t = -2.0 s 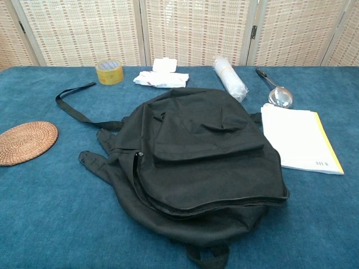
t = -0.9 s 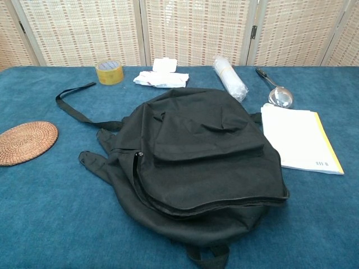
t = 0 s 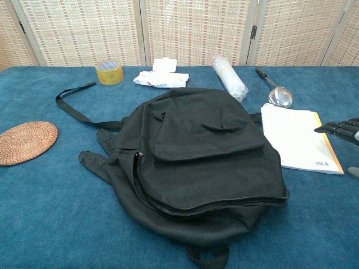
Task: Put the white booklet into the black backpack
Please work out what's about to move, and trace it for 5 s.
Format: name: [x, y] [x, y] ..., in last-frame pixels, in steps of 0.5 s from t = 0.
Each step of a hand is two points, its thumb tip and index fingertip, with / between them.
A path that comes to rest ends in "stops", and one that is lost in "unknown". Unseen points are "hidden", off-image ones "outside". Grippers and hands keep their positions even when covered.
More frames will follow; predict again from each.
white booklet: [298, 139] [297, 139] [287, 134] [274, 129] [265, 125] [264, 124] [265, 124] [276, 116] [312, 84] [323, 35] [325, 33]
left robot hand: outside outside outside outside outside outside outside outside [10, 139]/[26, 78] [62, 176]/[116, 113] [129, 200]/[183, 146]
right robot hand: [348, 170]/[315, 130] [340, 168]/[305, 131] [328, 163]/[294, 125] [307, 146]/[278, 119] [292, 137]/[270, 116] [288, 136]/[279, 128] [290, 139]/[288, 134] [306, 120]/[306, 115] [345, 64]/[349, 58] [358, 12]/[358, 4] [358, 10]/[358, 3]

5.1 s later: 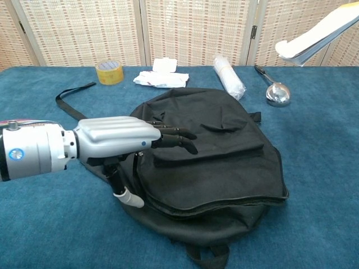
white booklet: [325, 32] [329, 34] [330, 36] [329, 33] [315, 20] [289, 21] [266, 67] [238, 120] [216, 151] [209, 170] [195, 165]
black backpack: [195, 165] [195, 165] [195, 165] [195, 165] [195, 163] [196, 155] [197, 151] stops
left robot hand: [142, 205]/[196, 153] [158, 201]/[197, 163] [172, 190]/[191, 169] [185, 174]/[187, 160] [188, 136]/[188, 120] [186, 100]/[182, 88] [185, 86]/[179, 75] [183, 87]/[178, 76] [181, 88]/[177, 77] stops
right robot hand: [358, 10]/[358, 2] outside outside outside outside outside [356, 20]/[358, 3] [299, 88]/[310, 74] [266, 132]/[272, 122] [258, 166]/[260, 156] [240, 168]/[237, 159]

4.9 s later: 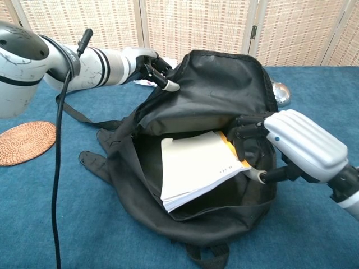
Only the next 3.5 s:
white booklet: [199, 167] [178, 157] [170, 153] [171, 152] [175, 153] [176, 153] hidden hidden
black backpack: [196, 150] [197, 149] [196, 148] [195, 148] [194, 151] [194, 159] [192, 163] [192, 163]
left robot hand: [179, 87]/[176, 77] [180, 84]/[178, 74] [179, 82]/[176, 72] [176, 82]/[173, 70] [173, 85]/[173, 73] [158, 91]/[166, 78] [109, 89]/[120, 66] [27, 87]/[37, 59]
right robot hand: [243, 169]/[242, 160] [219, 162]/[215, 154] [208, 160]/[204, 154] [214, 157]/[201, 135] [248, 150]/[217, 97] [320, 127]/[293, 64] [358, 98]/[349, 34] outside

